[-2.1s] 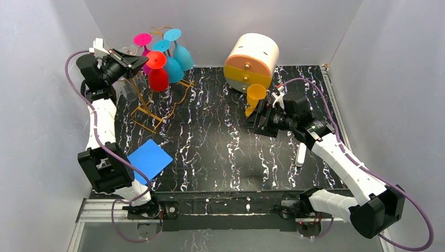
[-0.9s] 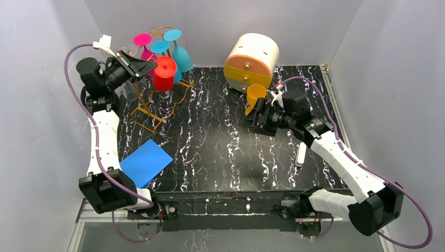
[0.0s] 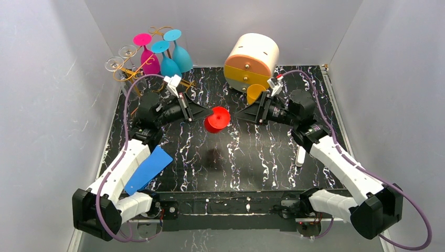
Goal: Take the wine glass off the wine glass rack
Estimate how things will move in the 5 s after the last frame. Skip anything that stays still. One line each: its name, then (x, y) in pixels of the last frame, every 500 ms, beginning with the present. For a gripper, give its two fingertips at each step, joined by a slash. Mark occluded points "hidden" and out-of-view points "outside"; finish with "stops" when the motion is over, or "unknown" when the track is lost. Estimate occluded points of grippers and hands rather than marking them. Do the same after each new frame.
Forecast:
red wine glass: (218, 120) (222, 122) (224, 125) (226, 127) (227, 127) (227, 127) (226, 126) (225, 122) (217, 116) (214, 119) (213, 120)
robot's left gripper: (213, 111)/(213, 111) (217, 113)/(217, 113) (218, 115)/(218, 115) (214, 125)/(220, 124) (222, 133)/(227, 133) (225, 132)/(228, 132) (227, 128)/(228, 128) (228, 128)/(228, 128) (220, 128)/(220, 129) (215, 142)/(215, 142) (214, 145)/(214, 145)
robot's right gripper: (234, 114)/(238, 116) (231, 122)/(232, 123) (230, 122)/(230, 122) (232, 124)/(232, 124) (233, 124)/(233, 124) (233, 124)/(233, 124) (233, 124)/(233, 124) (233, 124)/(234, 125) (236, 117)/(243, 120) (247, 111)/(260, 118) (247, 113)/(262, 121)

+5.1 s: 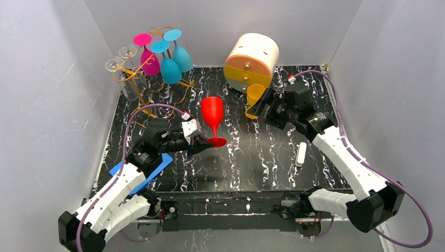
red wine glass: (213, 120) (219, 124) (224, 130) (227, 132) (231, 134) (232, 135) (234, 137) (235, 138) (238, 137) (255, 134) (277, 127)
robot's left gripper: (214, 144)/(214, 145) (215, 151)/(215, 152) (216, 157)/(216, 158) (217, 162)/(217, 163) (218, 159)/(218, 160) (217, 160)/(217, 161) (217, 162)/(217, 163) (217, 162)/(216, 163) (216, 162)/(216, 163) (217, 153)/(211, 175) (205, 137)/(212, 158)
robot's right gripper: (249, 111)/(263, 120) (239, 115)/(252, 120) (237, 106)/(244, 109) (233, 106)/(235, 110) (234, 114)/(234, 117) (234, 117)/(234, 118) (235, 122)/(235, 122) (235, 122)/(235, 123) (235, 123)/(235, 123) (234, 124)/(234, 124) (252, 123)/(252, 123)

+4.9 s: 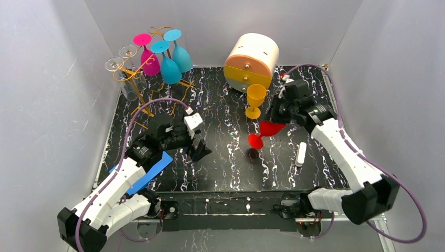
red wine glass: (268, 132) (280, 122) (279, 116) (277, 112) (276, 111) stops
robot's left gripper: (202, 132)/(212, 151) (180, 123)/(200, 131) (168, 121)/(191, 122) (166, 122)/(189, 123) (165, 122)/(188, 124) (166, 126)/(188, 128) (166, 124)/(189, 125) (172, 119)/(194, 121) (177, 108)/(200, 110) (173, 76)/(195, 73) (154, 47)/(175, 39)
robot's right gripper: (264, 119)/(264, 119) (280, 114)/(280, 114) (276, 104)/(276, 104) (272, 102)/(272, 102) (271, 100)/(271, 100) (271, 99)/(271, 99) (270, 95)/(271, 95) (270, 95)/(272, 95) (267, 88)/(272, 87) (253, 105)/(259, 104) (245, 119)/(249, 119)

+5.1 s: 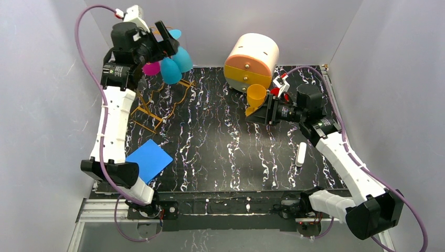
blue wine glass: (169, 64) (169, 64) (169, 64) (170, 64) (169, 64) (166, 63) (164, 61) (162, 60) (161, 60) (163, 59) (165, 57)
robot's left gripper: (158, 50)/(178, 43) (143, 44)/(159, 36) (143, 48)/(155, 41) (152, 51)/(161, 45) (156, 50)/(161, 47) (157, 46)/(158, 44) (159, 45)/(160, 44) (159, 45)/(160, 44) (162, 45)/(162, 44) (164, 48)/(165, 47) (164, 40)/(164, 40)
robot's right gripper: (245, 118)/(249, 118) (244, 123)/(248, 124) (243, 124)/(247, 125) (244, 125)/(248, 127) (244, 125)/(248, 127) (243, 125)/(247, 128) (243, 128)/(248, 131) (244, 129)/(249, 132) (244, 129)/(249, 132) (244, 125)/(248, 128) (244, 123)/(249, 126)

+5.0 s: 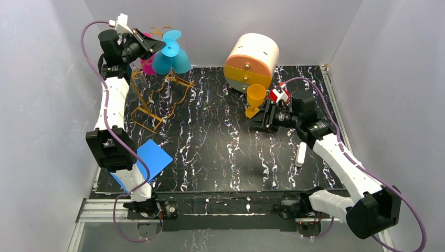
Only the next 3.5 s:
blue wine glass: (165, 57) (172, 57) (190, 67) (208, 91) (224, 120) (224, 122) (225, 125) (225, 126)
robot's left gripper: (164, 43)/(164, 43) (166, 43)/(166, 42) (186, 55)/(186, 55) (207, 85)/(207, 85) (222, 113)/(222, 113) (224, 114)/(225, 114) (223, 114)/(223, 114) (221, 122)/(226, 122)
robot's right gripper: (244, 124)/(249, 127) (244, 121)/(249, 124) (244, 115)/(249, 118) (242, 106)/(246, 110) (233, 111)/(237, 114) (231, 119)/(232, 120) stops

